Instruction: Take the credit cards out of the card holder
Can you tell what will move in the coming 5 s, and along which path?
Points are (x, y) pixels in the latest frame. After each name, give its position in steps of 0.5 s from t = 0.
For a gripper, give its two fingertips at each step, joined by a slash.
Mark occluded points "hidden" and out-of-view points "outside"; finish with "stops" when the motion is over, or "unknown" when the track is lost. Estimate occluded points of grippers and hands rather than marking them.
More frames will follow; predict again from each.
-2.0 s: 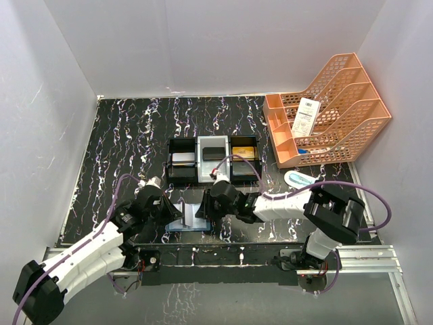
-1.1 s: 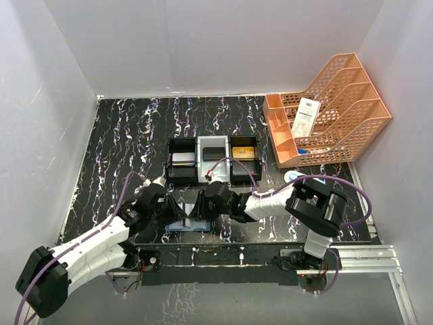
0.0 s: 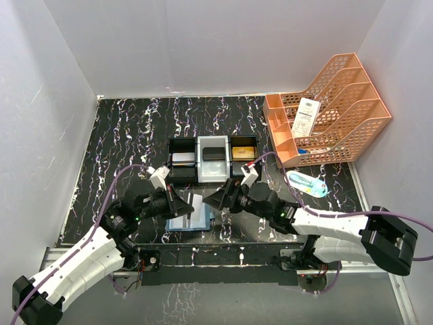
silver card with black stripe: (194, 207) (200, 204) (201, 202) (201, 202) (202, 203) (204, 204) (205, 205) (210, 197) (217, 180) (209, 171) hidden
robot's left gripper: (193, 208)/(193, 208) (199, 204)/(199, 204) (197, 203)/(197, 203) (200, 203)/(200, 203) (200, 204)/(200, 204) (200, 208)/(200, 208) (200, 210)/(200, 210) (193, 207)/(199, 207) (158, 193)/(179, 188) (135, 179)/(156, 171) (124, 180)/(145, 169)
robot's right gripper: (205, 199)/(216, 201) (206, 203)/(212, 203) (218, 197)/(222, 199) (207, 201)/(209, 200) (202, 203)/(202, 203) (205, 204)/(205, 204) (204, 205)/(205, 205) (208, 201)/(208, 201) (218, 177)/(218, 177) (208, 173)/(208, 173) (199, 165)/(199, 165)

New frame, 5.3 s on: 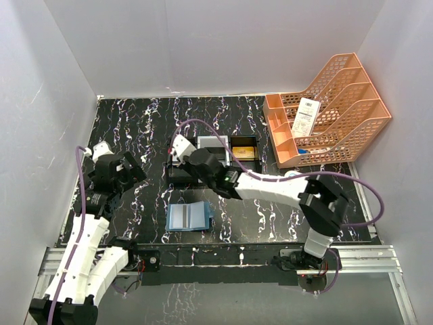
robot's left gripper: (119, 183)/(140, 170) (109, 188)/(129, 172) stops
robot's right gripper: (187, 158)/(187, 158) (184, 157)/(184, 157) (182, 150)/(182, 150) (183, 151)/(183, 151) (184, 152)/(184, 151) (182, 158)/(183, 154) (176, 149)/(181, 144) (178, 150)/(183, 147) (180, 149)/(187, 147) (174, 158)/(177, 157) (178, 170)/(181, 169)

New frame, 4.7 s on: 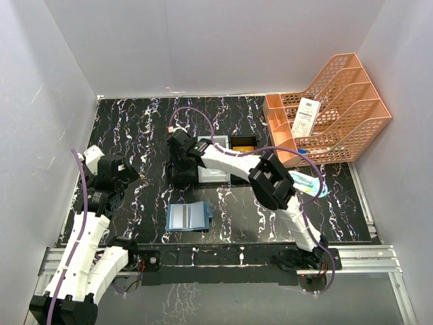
robot's left gripper: (108, 188)/(128, 172) (109, 188)/(129, 172) (109, 188)/(129, 172) (109, 188)/(129, 173) (111, 187)/(132, 172) (136, 187)/(155, 175) (153, 200)/(168, 187) (156, 204)/(170, 192) (159, 205)/(170, 195) (167, 207)/(174, 199) (170, 209)/(176, 203)
robot's right gripper: (177, 169)/(180, 169) (179, 168)/(182, 167) (181, 160)/(187, 159) (175, 160)/(182, 158) (175, 139)/(183, 138) (186, 190)/(193, 189) (181, 209)/(187, 208) (183, 211)/(192, 211) (186, 210)/(189, 210) stops

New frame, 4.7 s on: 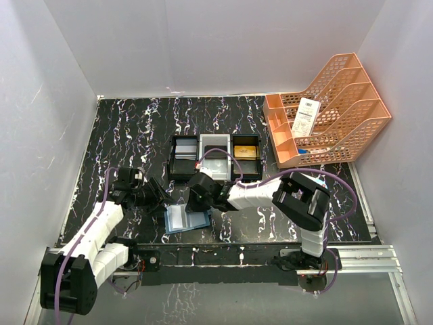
robot's left gripper: (168, 208)/(175, 201) (171, 208)/(177, 201) (172, 208)/(178, 202) (169, 209)/(176, 203) (167, 201)/(174, 195) (171, 201)/(177, 196) (171, 206)/(177, 200) (171, 207)/(177, 201) (177, 206)/(181, 203) (179, 208)/(180, 207) (180, 210)/(182, 209)
robot's right gripper: (187, 210)/(187, 210) (187, 210)/(187, 210) (187, 210)/(187, 210) (187, 210)/(187, 210) (187, 210)/(187, 210) (187, 210)/(187, 210) (186, 211)/(186, 211) (186, 211)/(186, 211) (186, 211)/(186, 211) (185, 211)/(186, 211) (191, 202)/(200, 203)

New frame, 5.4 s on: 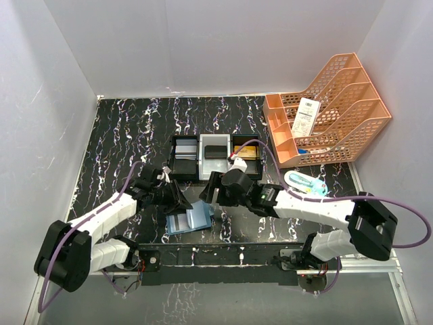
robot's left gripper: (188, 210)/(192, 207) (192, 209)/(199, 204) (189, 207)/(197, 200) (185, 210)/(194, 204) (186, 212)/(195, 206) (187, 214)/(194, 210) (189, 216)/(192, 213) (191, 216)/(192, 215) stops
robot's right gripper: (201, 196)/(217, 198) (204, 196)/(217, 199) (207, 197)/(214, 199) (193, 210)/(199, 211) (196, 216)/(202, 217) (197, 215)/(202, 217) (197, 215)/(202, 216) (197, 214)/(203, 216) (197, 214)/(203, 216) (197, 214)/(203, 216) (193, 211)/(198, 212)

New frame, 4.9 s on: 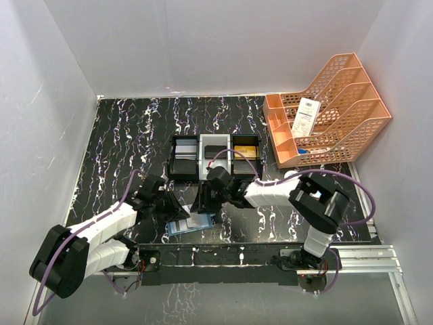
silver printed card: (194, 216) (193, 215) (187, 212) (182, 203) (184, 194) (193, 186) (194, 180) (195, 183) (196, 185) (199, 182) (201, 170)
robot's left gripper: (189, 216)/(189, 216) (192, 216)/(192, 215) (187, 215)/(187, 215) (182, 202)/(182, 202) (182, 193)/(182, 193) (190, 182)/(190, 182) (192, 180)/(192, 180) (193, 183)/(193, 183) (193, 186)/(193, 186) (186, 187)/(192, 183) (151, 178)/(171, 173)
robot's right gripper: (192, 211)/(197, 211) (193, 210)/(198, 211) (194, 210)/(200, 212) (196, 194)/(207, 196) (210, 180)/(222, 183) (207, 181)/(215, 184) (198, 182)/(202, 184) (198, 182)/(198, 183) (198, 184)/(198, 184) (199, 183)/(199, 183) (205, 167)/(205, 167)

